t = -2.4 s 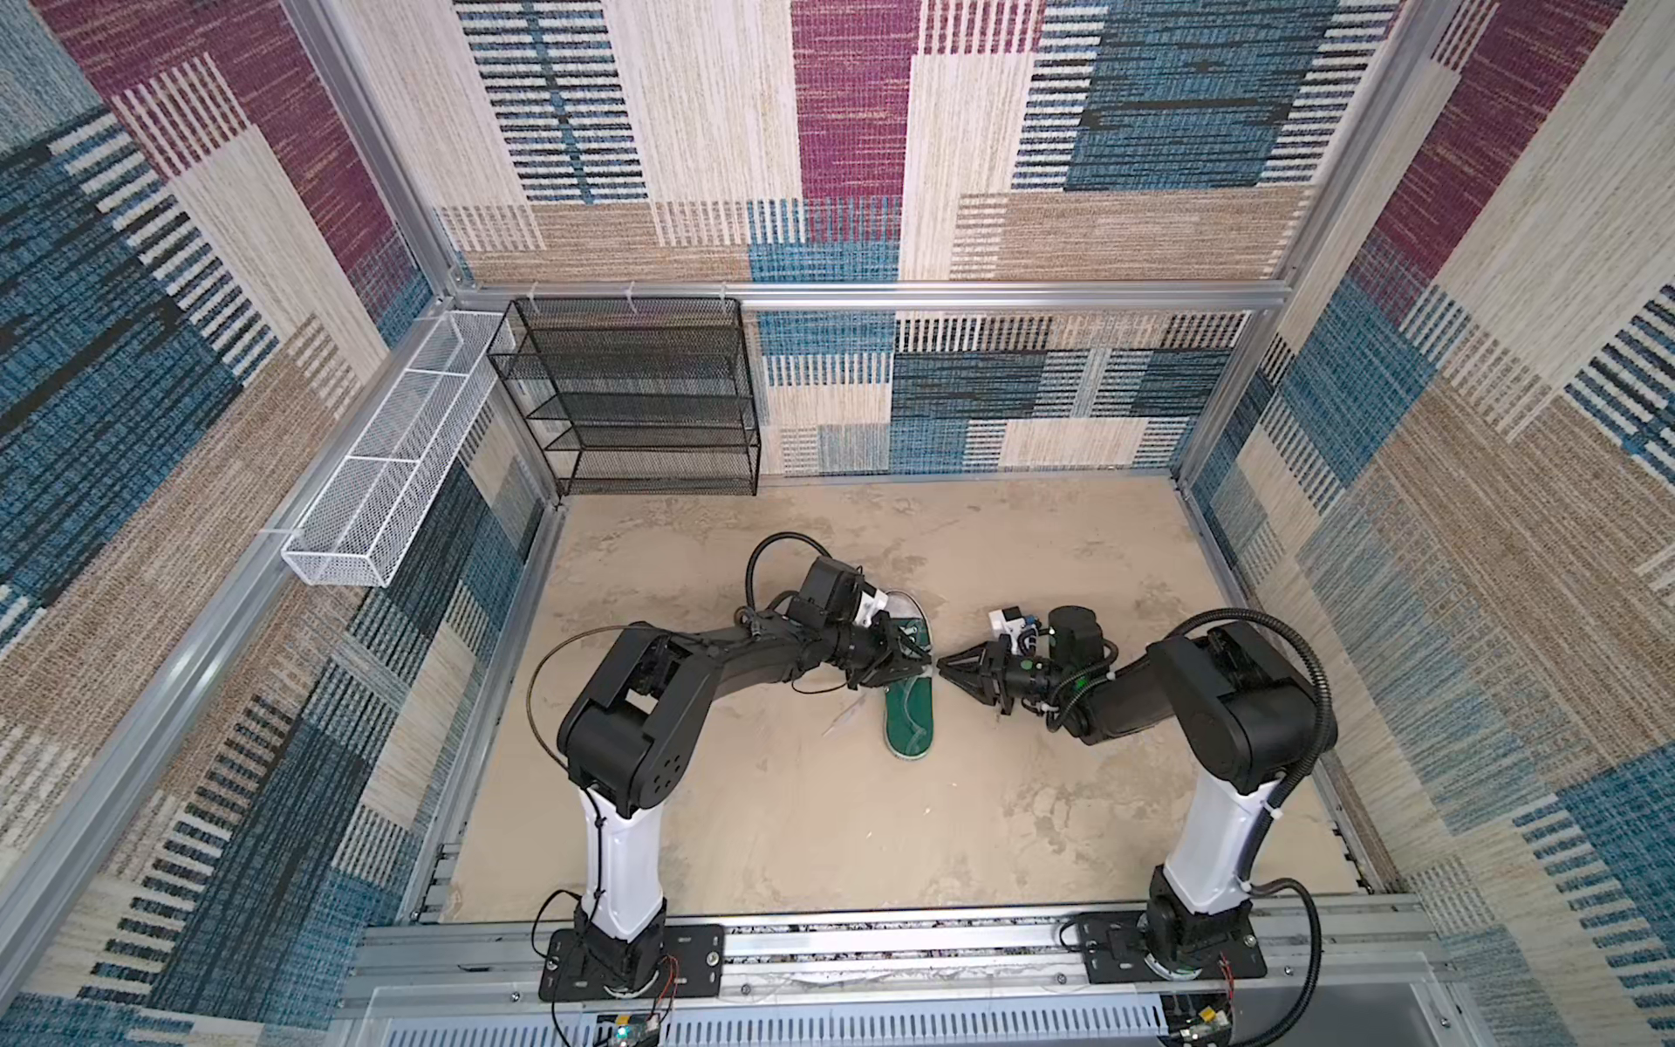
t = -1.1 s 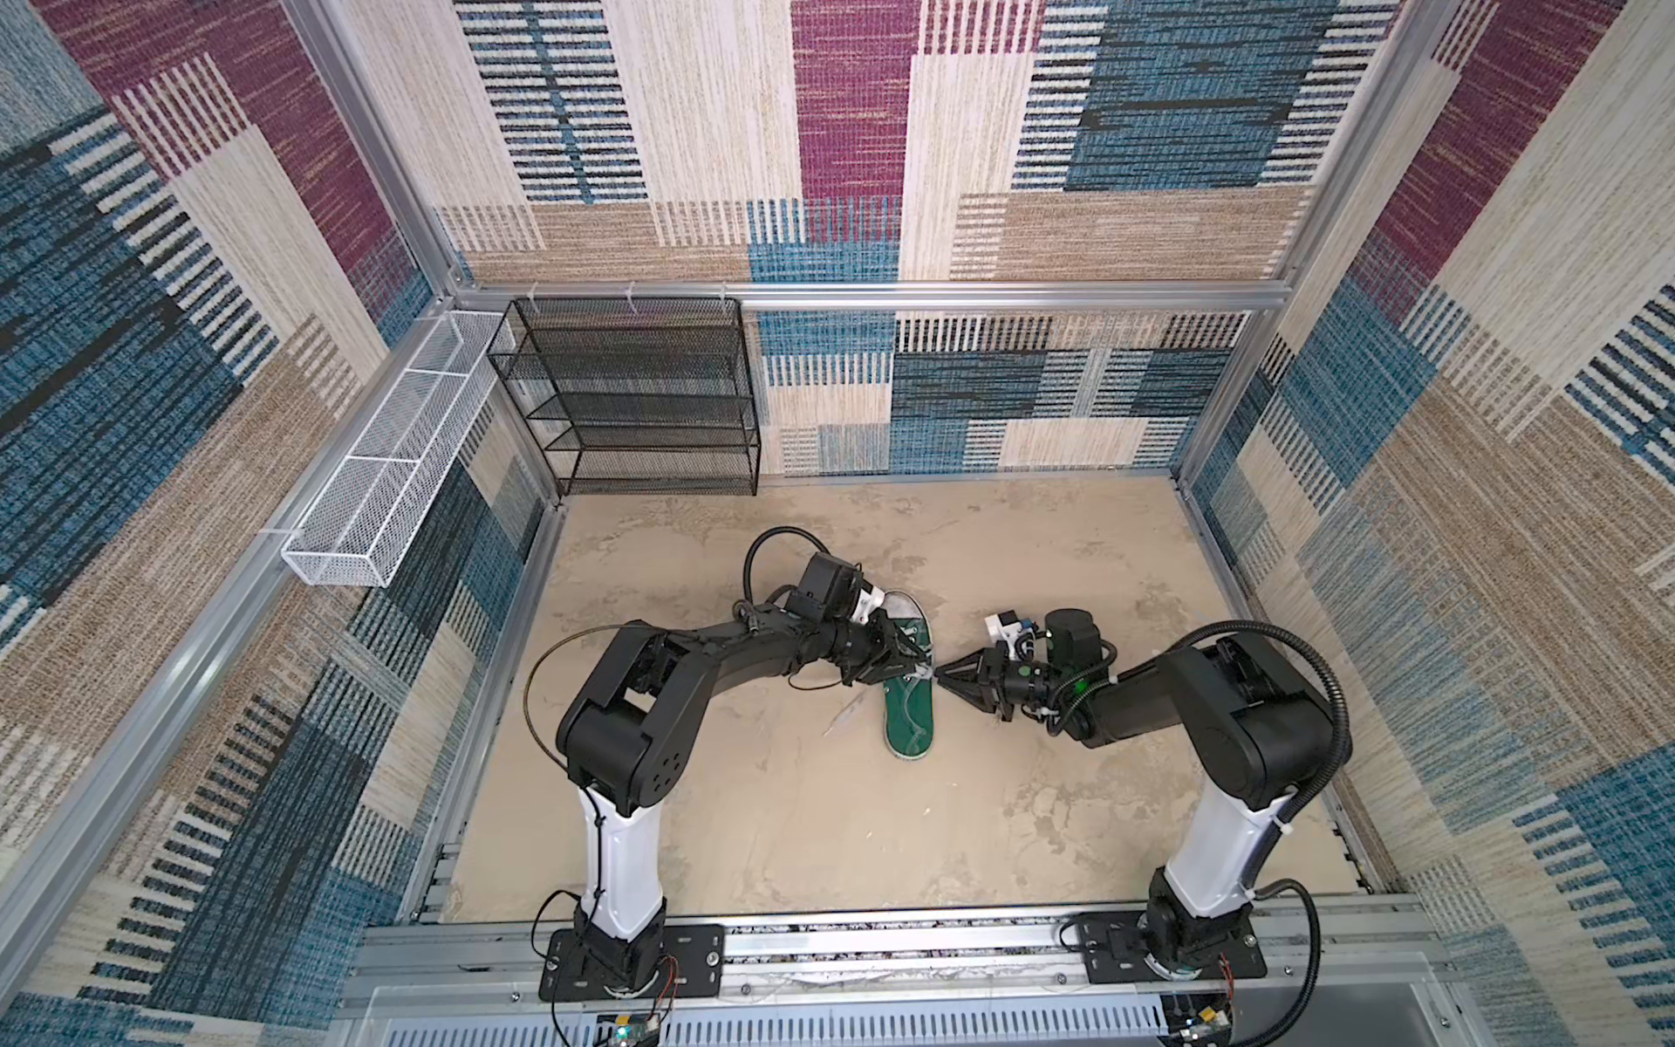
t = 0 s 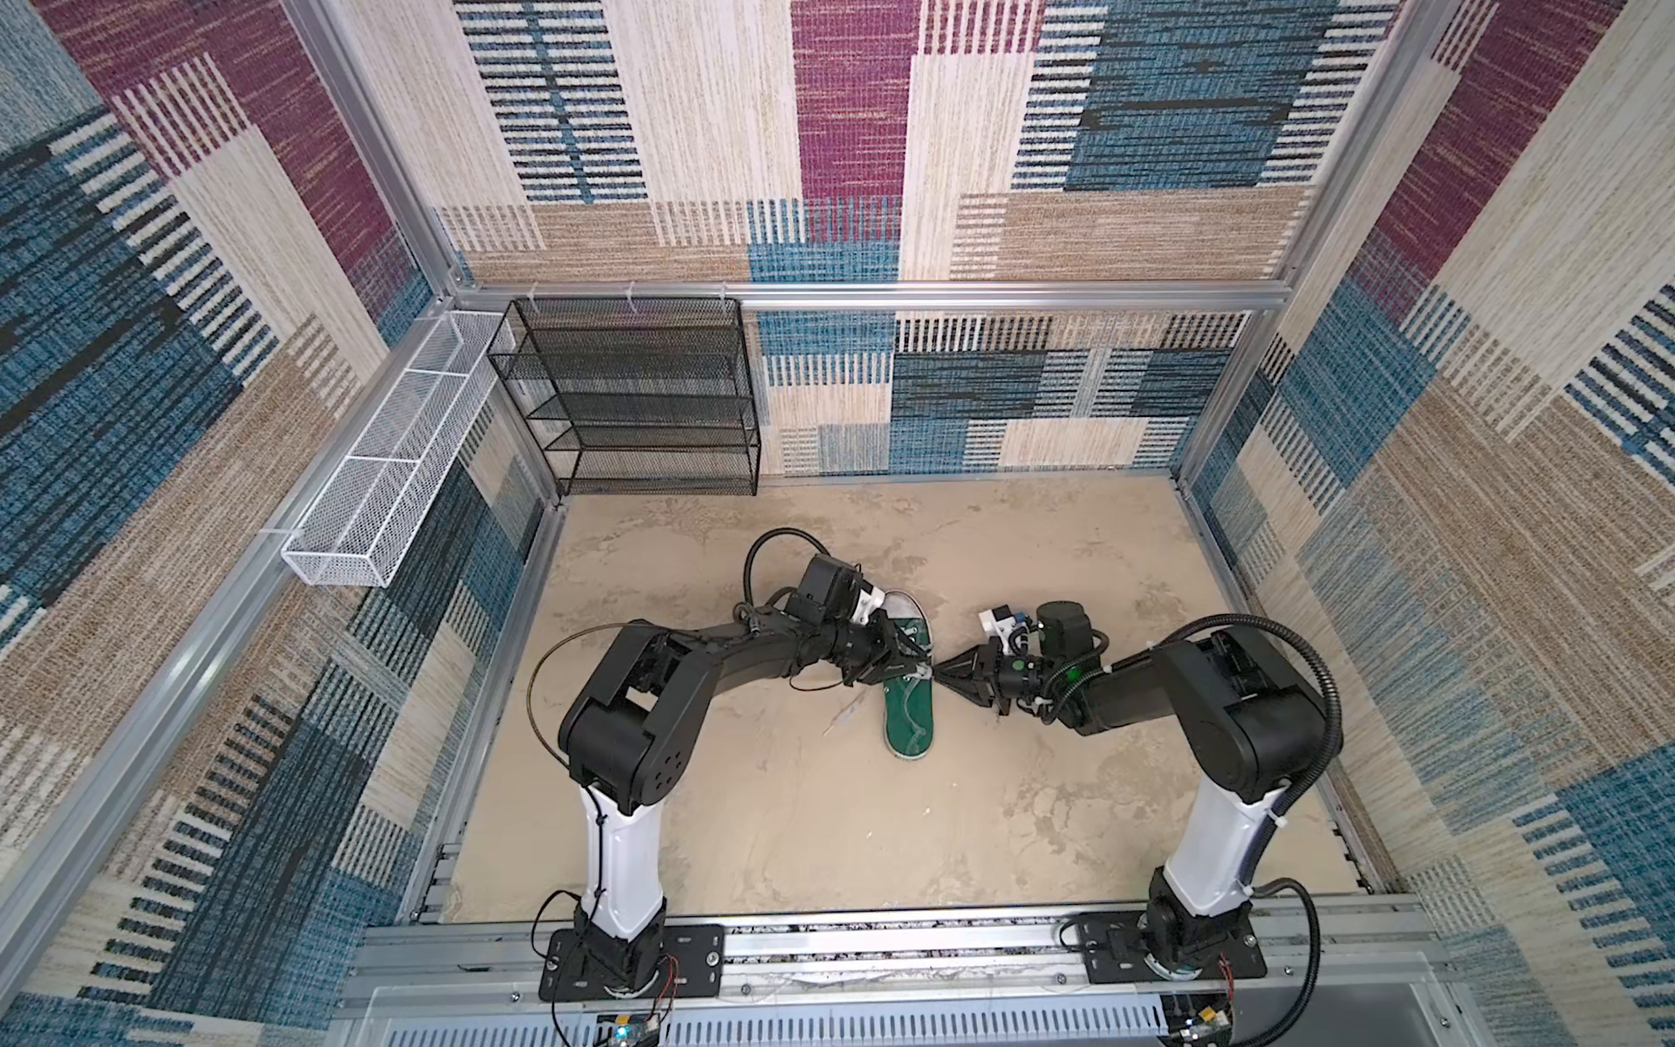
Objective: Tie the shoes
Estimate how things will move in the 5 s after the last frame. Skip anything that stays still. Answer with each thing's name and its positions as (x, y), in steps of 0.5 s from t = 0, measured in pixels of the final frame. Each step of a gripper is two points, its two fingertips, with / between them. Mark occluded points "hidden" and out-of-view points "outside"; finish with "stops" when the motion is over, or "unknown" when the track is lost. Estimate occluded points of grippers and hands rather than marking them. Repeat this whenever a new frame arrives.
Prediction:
robot's left gripper: (916, 667)/(927, 658) (916, 668)/(926, 658) (912, 658)/(924, 648) (914, 622)/(930, 619) (919, 646)/(940, 652) (923, 647)/(938, 653) (925, 636)/(926, 637) (894, 635)/(894, 635) (873, 639)/(873, 639) stops
robot's right gripper: (932, 671)/(935, 676) (926, 669)/(929, 675) (929, 674)/(929, 675) (930, 672)/(930, 673) (930, 671)/(930, 671) (930, 673)/(930, 673) (930, 673)/(931, 673) (937, 677)/(937, 677) (954, 679)/(955, 679) (963, 681)/(963, 681) (968, 685)/(968, 685)

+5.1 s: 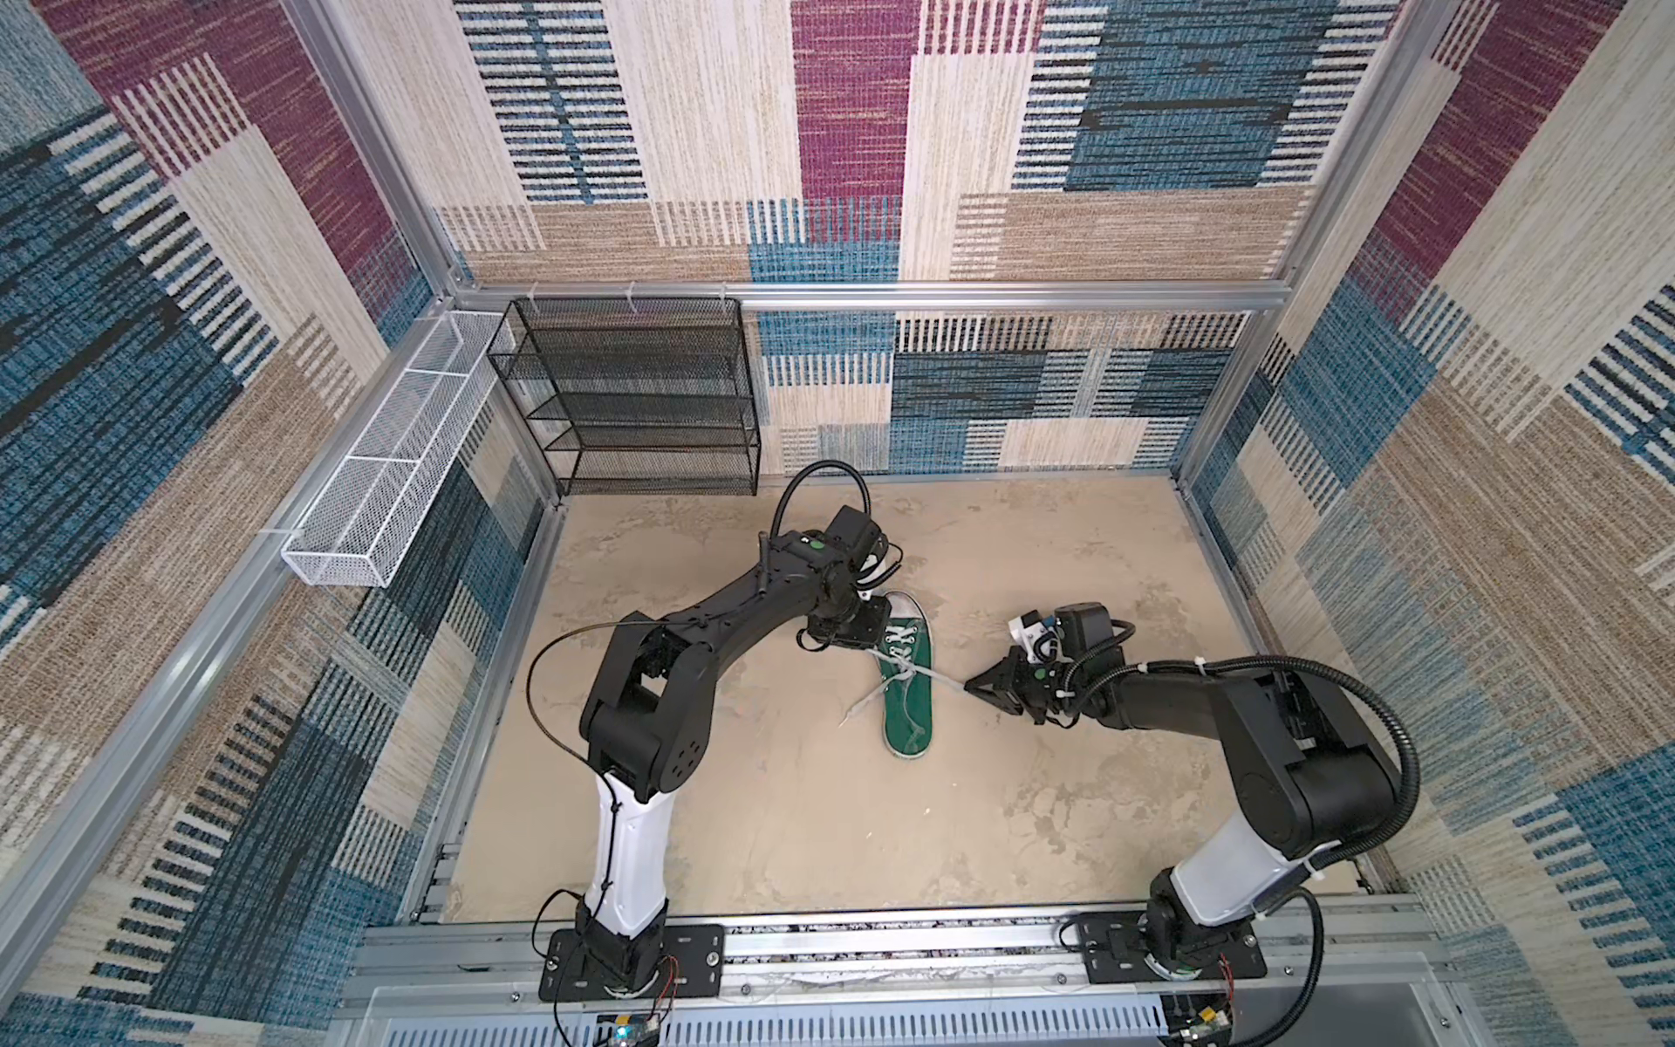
robot's right gripper: (968, 686)/(968, 686) (970, 685)/(970, 685) (970, 679)/(975, 684) (968, 650)/(980, 654) (930, 649)/(939, 639) (917, 656)/(923, 645) (917, 665)/(922, 655) stops

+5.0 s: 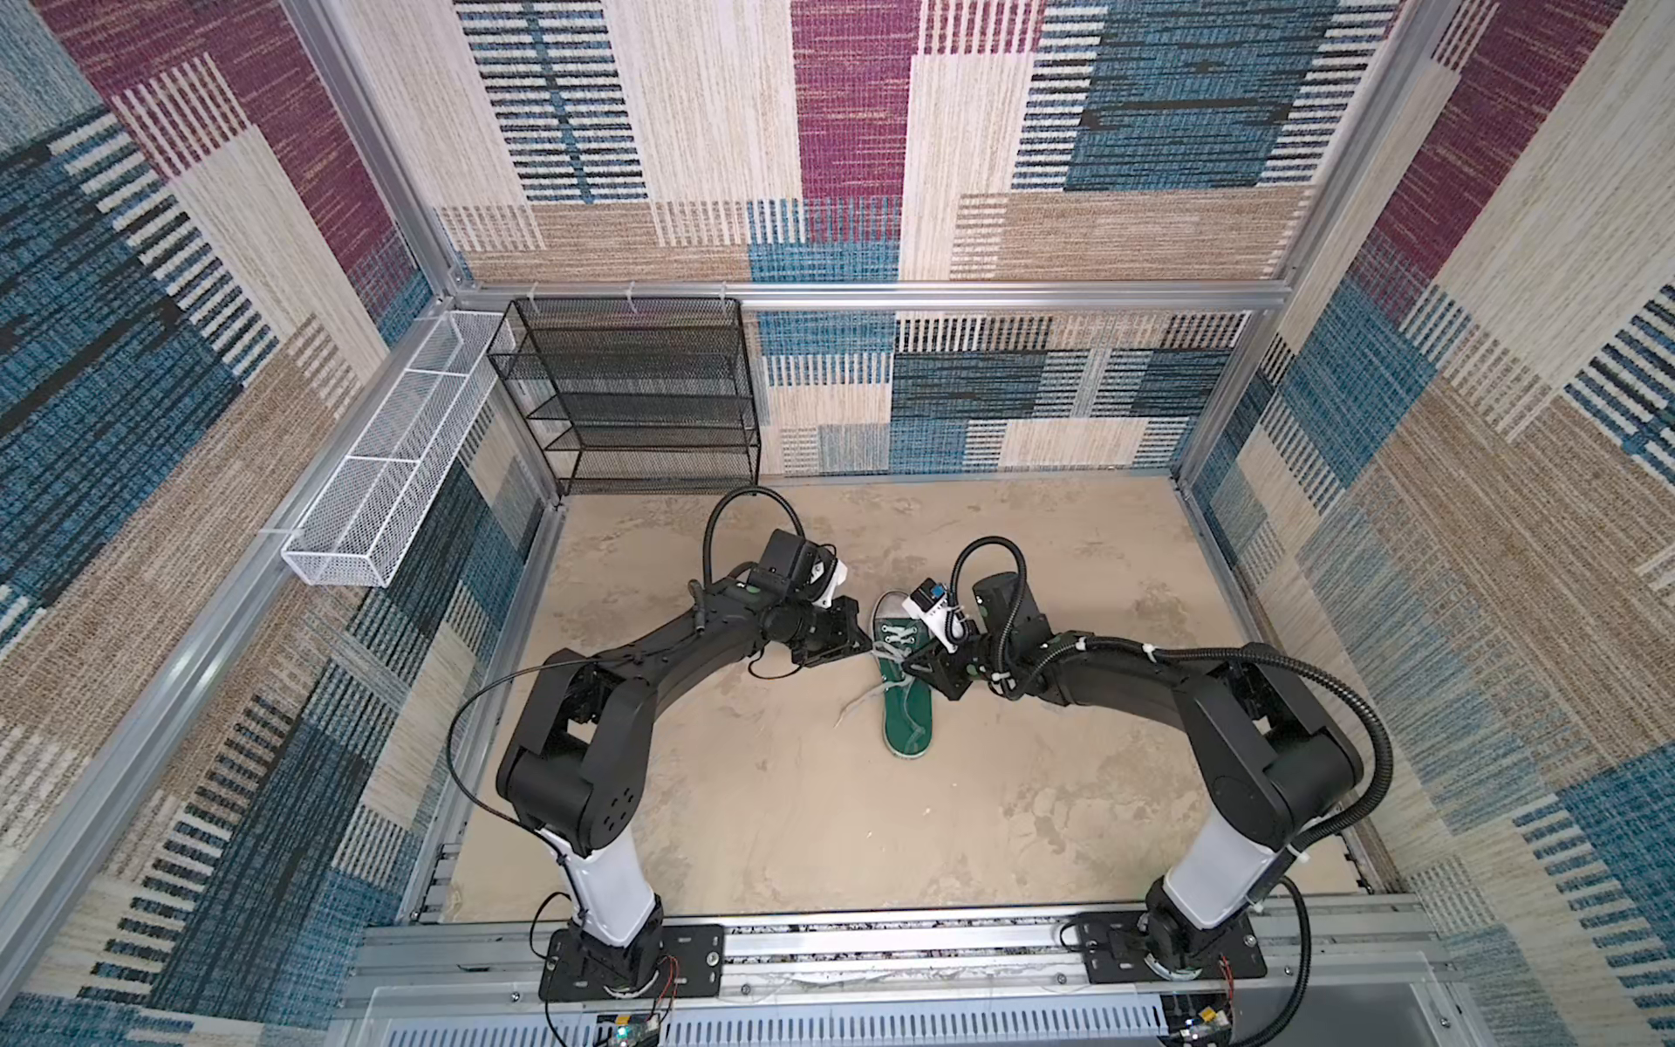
robot's left gripper: (870, 646)/(870, 646) (834, 659)/(864, 648) (826, 713)/(854, 705) (836, 713)/(861, 712) (853, 719)/(853, 719) (854, 714)/(854, 714) (856, 713)/(856, 713) (853, 711)/(853, 711) (859, 689)/(859, 689) (875, 647)/(875, 647) (909, 606)/(909, 606)
robot's right gripper: (905, 665)/(912, 658) (901, 651)/(911, 641) (895, 641)/(906, 630) (918, 623)/(930, 614) (901, 632)/(912, 623) (885, 656)/(899, 639) (887, 660)/(902, 642) (884, 657)/(892, 648) (889, 656)/(889, 656) stops

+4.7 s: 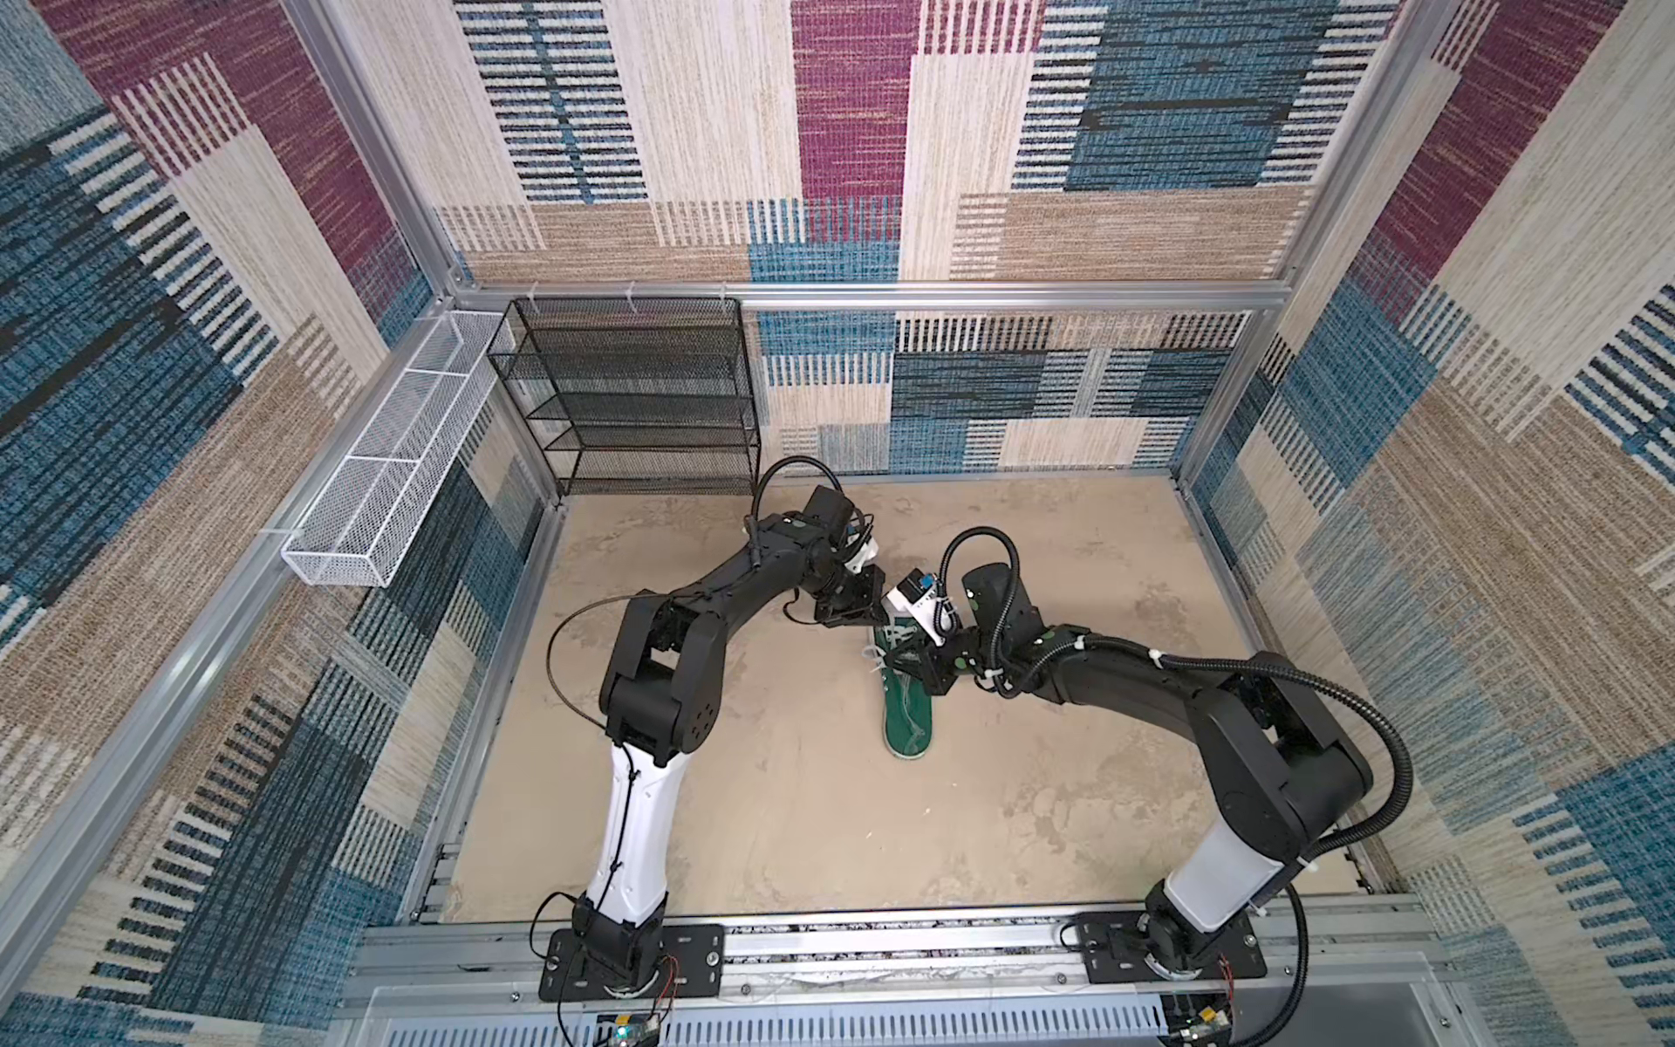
robot's left gripper: (887, 622)/(887, 622) (930, 615)/(930, 615) (947, 624)/(960, 620) (959, 608)/(987, 599) (886, 598)/(917, 589) (861, 666)/(899, 656) (876, 661)/(907, 658) (899, 645)/(899, 645) (894, 640)/(894, 640) stops
robot's right gripper: (885, 660)/(886, 660) (886, 663)/(891, 659) (889, 660)/(907, 642) (937, 637)/(961, 621) (935, 665)/(960, 662) (930, 667)/(954, 666) (929, 668)/(952, 667) (923, 671)/(937, 669) (913, 668)/(920, 666) (912, 677)/(920, 675) (928, 666)/(928, 666)

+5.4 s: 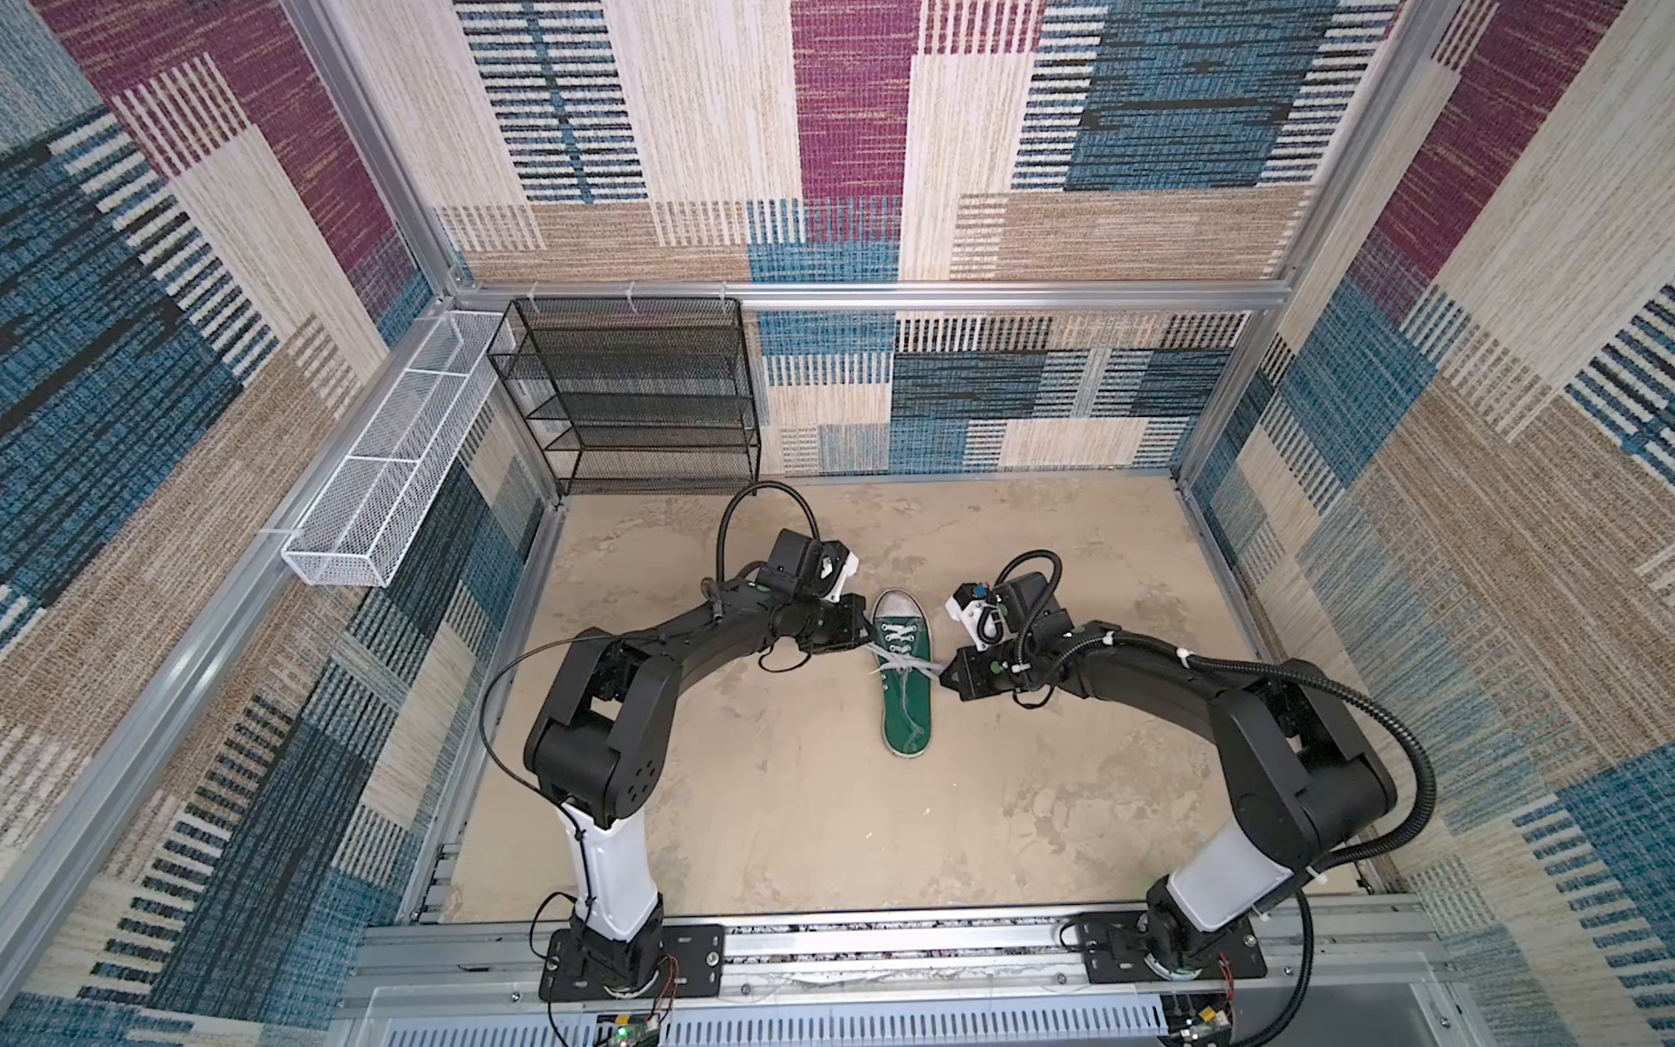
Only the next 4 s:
robot's left gripper: (875, 635)/(875, 635) (878, 639)/(878, 639) (876, 645)/(886, 643) (834, 645)/(862, 642) (868, 684)/(888, 694) (886, 665)/(902, 674) (895, 669)/(895, 669) (890, 675)/(890, 675) (880, 687)/(880, 687)
robot's right gripper: (942, 680)/(942, 680) (934, 672)/(951, 668) (912, 656)/(924, 653) (903, 645)/(913, 643) (913, 641)/(922, 640) (928, 650)/(936, 649) (921, 646)/(928, 645) (898, 664)/(900, 664) (899, 662)/(901, 662)

